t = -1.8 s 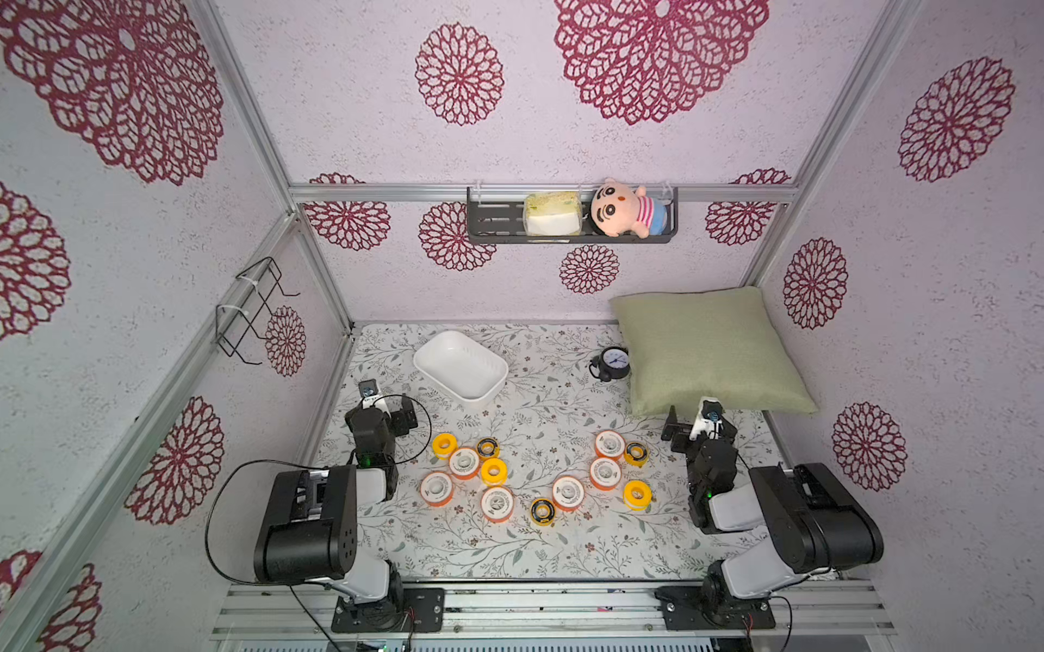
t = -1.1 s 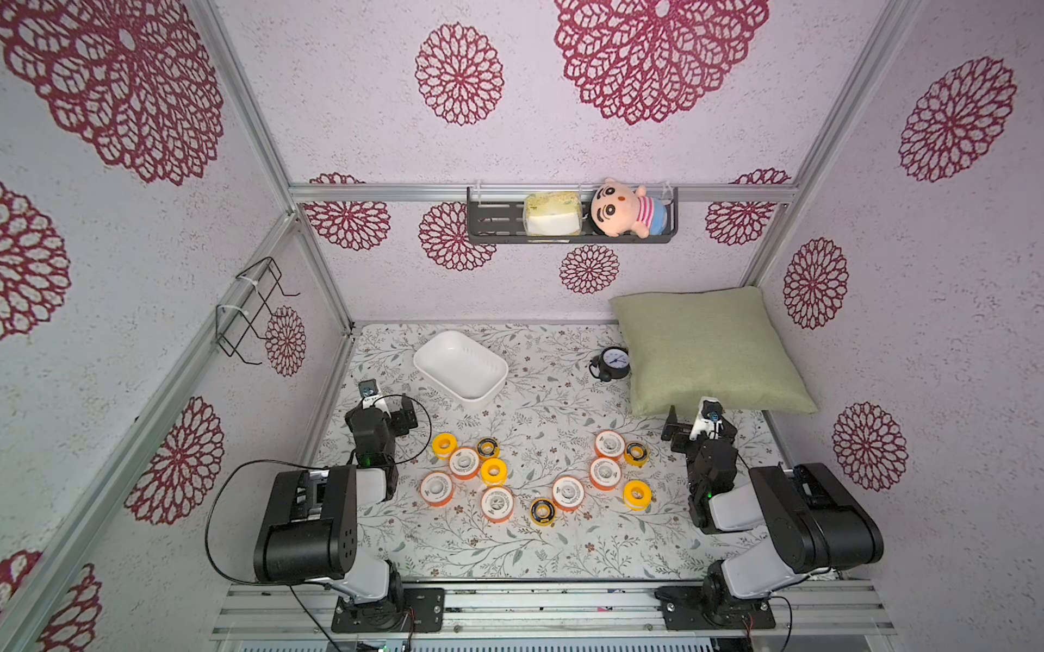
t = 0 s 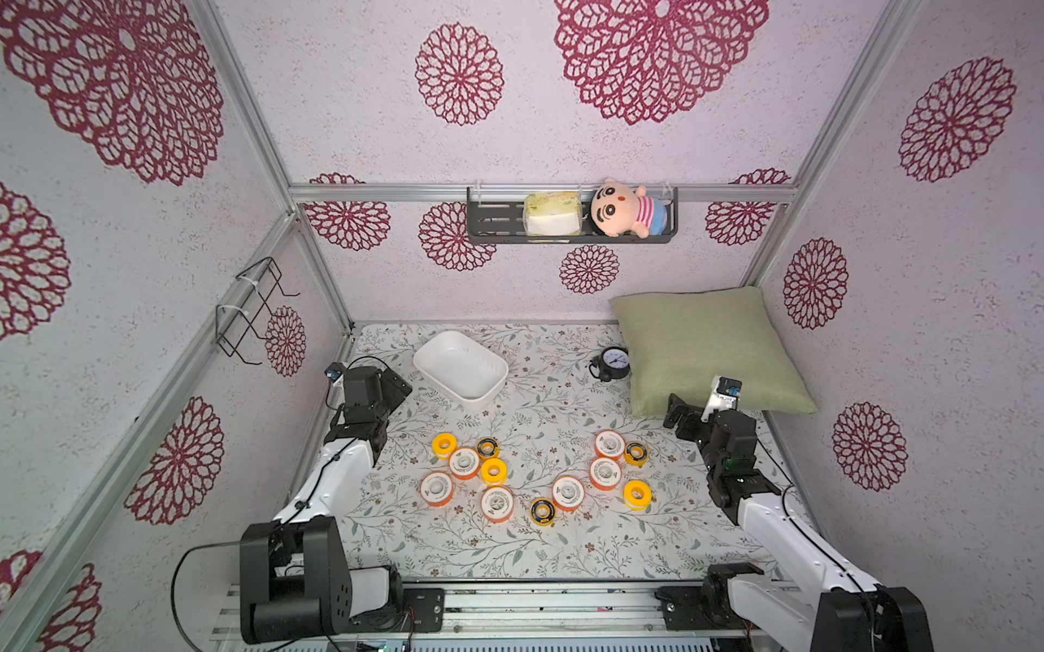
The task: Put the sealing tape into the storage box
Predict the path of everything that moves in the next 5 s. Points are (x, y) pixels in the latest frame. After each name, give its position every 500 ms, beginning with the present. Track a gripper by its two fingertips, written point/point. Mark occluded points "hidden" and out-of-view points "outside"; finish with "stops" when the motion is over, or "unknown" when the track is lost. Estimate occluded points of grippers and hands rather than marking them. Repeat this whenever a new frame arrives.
white storage box: (460, 367) (461, 367) (463, 367) (480, 369) (514, 383) (537, 402) (546, 416) stops
robot's left gripper: (370, 403)/(396, 376) (407, 383)/(425, 365) (430, 381)/(441, 370) (447, 382)/(450, 379) (485, 379)/(489, 377) (509, 400)/(514, 399) (512, 412)/(518, 411) (491, 393)/(517, 390) (427, 397)/(454, 390) stops
robot's right gripper: (672, 396)/(713, 406) (661, 405)/(701, 412) (663, 403)/(702, 411) (661, 404)/(701, 412) (659, 406)/(697, 413) (657, 407)/(695, 414) (653, 411)/(690, 417) (637, 409)/(672, 412) (607, 419)/(633, 414) (594, 431)/(608, 427) (592, 445)/(607, 440)

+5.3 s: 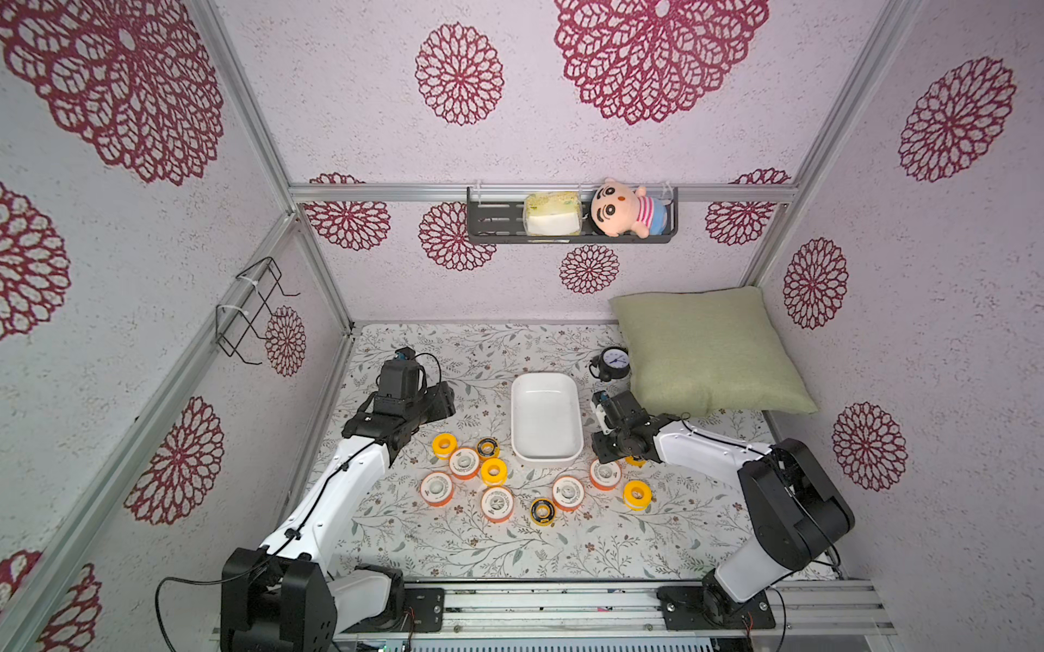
orange and white tape roll: hidden hidden hidden (584, 393) (555, 391) (552, 397) stops
robot's left gripper: (425, 400)/(452, 393) (425, 401)/(452, 393) (425, 401)/(452, 394) (425, 401)/(451, 394) (423, 401)/(449, 394) (422, 402)/(449, 394) (421, 402)/(448, 394) (421, 402)/(448, 394) (421, 405)/(448, 396) (409, 424)/(436, 413) (409, 478)/(435, 464)
robot's right gripper: (594, 449)/(609, 444) (595, 445)/(606, 442) (597, 426)/(607, 424) (576, 393)/(584, 391) (545, 396)/(552, 394) (542, 402)/(550, 399) (546, 403)/(554, 400) (543, 400)/(557, 395) (545, 401)/(561, 396) (575, 382)/(592, 380) (585, 391)/(602, 390)

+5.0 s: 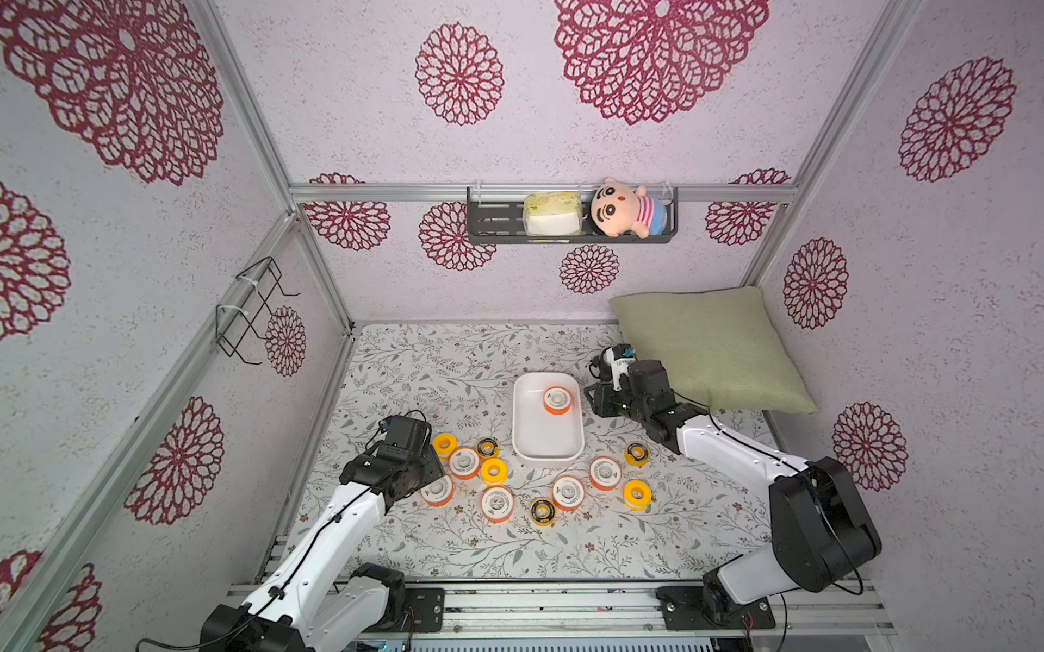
orange and white tape roll: (436, 489) (436, 489) (436, 489) (438, 482) (449, 445) (503, 409) (539, 415) (550, 425) (556, 428) stops
robot's left gripper: (409, 478)/(435, 464) (417, 501)/(438, 488) (419, 500)/(436, 489) (427, 495)/(438, 488) (428, 448)/(439, 442) (495, 408)/(506, 405) (527, 413)/(538, 413) (538, 425)/(548, 426) (541, 425)/(554, 426) stops
robot's right gripper: (585, 391)/(602, 390) (586, 395)/(603, 394) (588, 394)/(605, 394) (588, 398)/(606, 397) (585, 405)/(600, 404) (580, 415)/(590, 415) stops

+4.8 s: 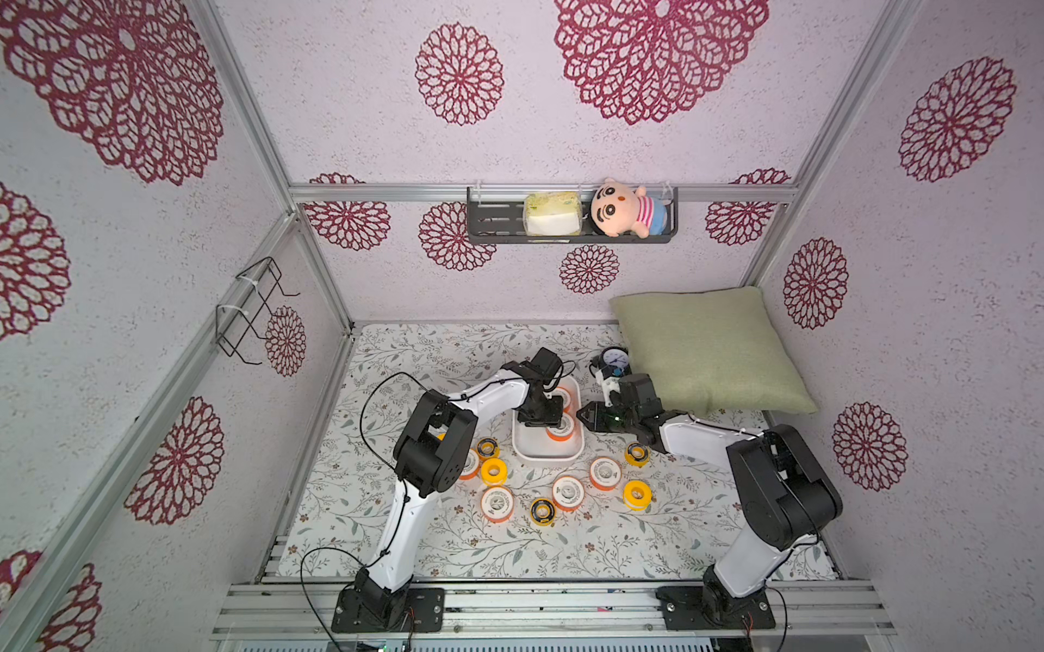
orange and white tape roll: (605, 473) (605, 473) (605, 473) (605, 473) (605, 473) hidden hidden hidden hidden hidden (612, 450)
robot's left gripper: (546, 425)/(561, 425) (544, 419)/(563, 419) (501, 397)/(523, 399) (424, 404)/(449, 400) (417, 400)/(443, 396) (417, 400)/(444, 396) (417, 400)/(444, 396) (419, 401)/(446, 397) (419, 401)/(446, 397) (419, 402)/(446, 398) (448, 408)/(472, 404)
robot's right gripper: (578, 414)/(587, 415) (582, 403)/(595, 403) (596, 412)/(610, 410) (604, 435)/(618, 433) (594, 471)/(610, 467) (588, 478)/(606, 473) (587, 479)/(603, 473) (592, 479)/(605, 474) (589, 473)/(604, 468) (596, 470)/(607, 466) (599, 450)/(611, 449)

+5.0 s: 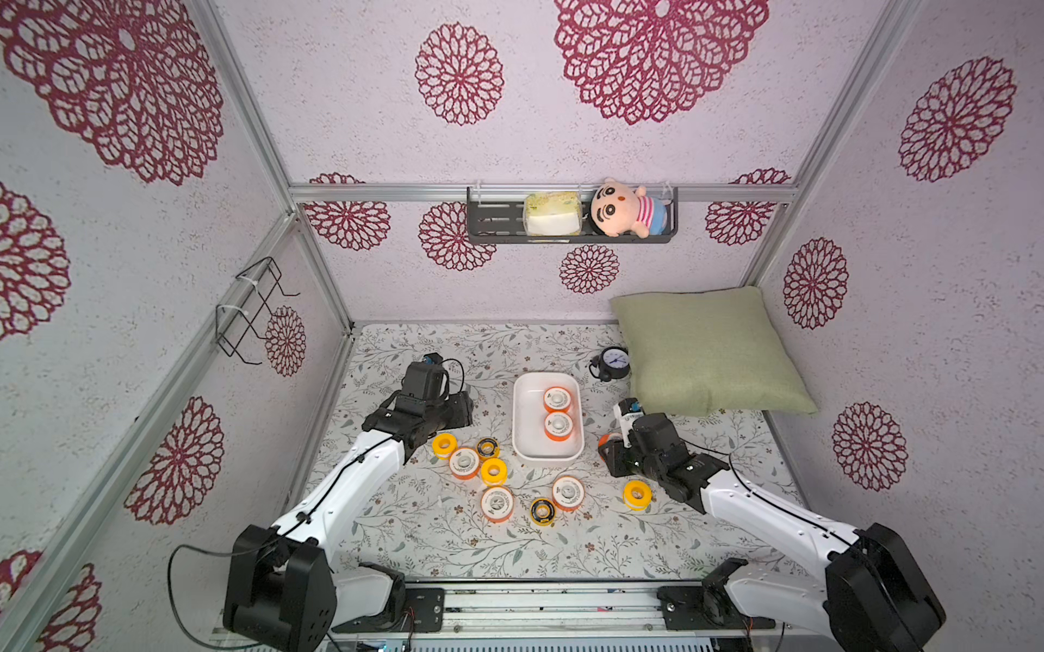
orange and white tape roll: (612, 450) (590, 431) (559, 427) (552, 436) (547, 443) (546, 445) (548, 445) (553, 446) stops
robot's left gripper: (448, 408)/(472, 404) (493, 419)/(507, 415) (507, 425)/(516, 423) (511, 425)/(518, 423) (512, 425)/(518, 423) (512, 426)/(518, 424) (512, 426)/(519, 425) (512, 426)/(518, 424) (512, 425)/(519, 424) (507, 419)/(522, 415) (467, 414)/(486, 410)
robot's right gripper: (599, 450)/(611, 449) (580, 431)/(591, 430) (551, 425)/(561, 422) (540, 443)/(550, 438) (539, 450)/(551, 445) (541, 451)/(552, 446) (534, 451)/(541, 447) (542, 452)/(549, 449) (550, 450)/(560, 446) (547, 430)/(561, 425) (588, 419)/(604, 418)

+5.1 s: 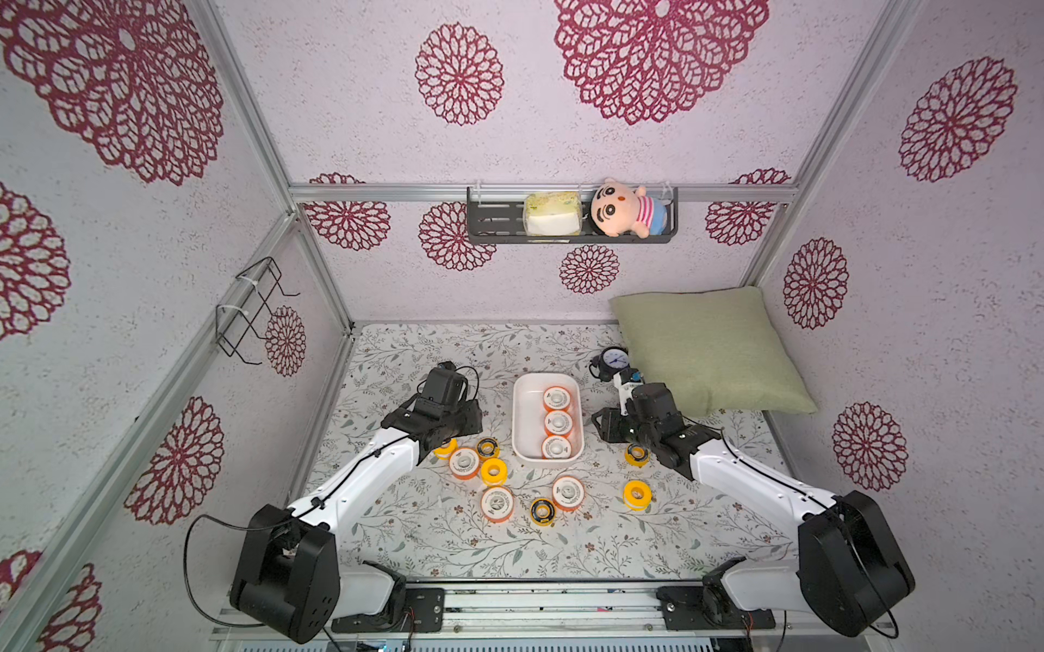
small black and yellow tape roll: (488, 448) (488, 448) (488, 448) (488, 448) hidden (486, 438) hidden (520, 394) (528, 394) stops
robot's left gripper: (460, 418)/(480, 414) (464, 432)/(486, 430) (471, 435)/(502, 439) (470, 446)/(500, 452) (475, 448)/(497, 453) (475, 434)/(497, 439) (497, 387)/(520, 391) (512, 391)/(533, 396) (519, 388)/(539, 396) stops
robot's right gripper: (591, 419)/(607, 419) (591, 422)/(606, 422) (590, 423)/(606, 423) (590, 423)/(606, 423) (590, 423)/(606, 424) (584, 429)/(599, 430) (579, 412)/(590, 413) (576, 414)/(585, 415) stops

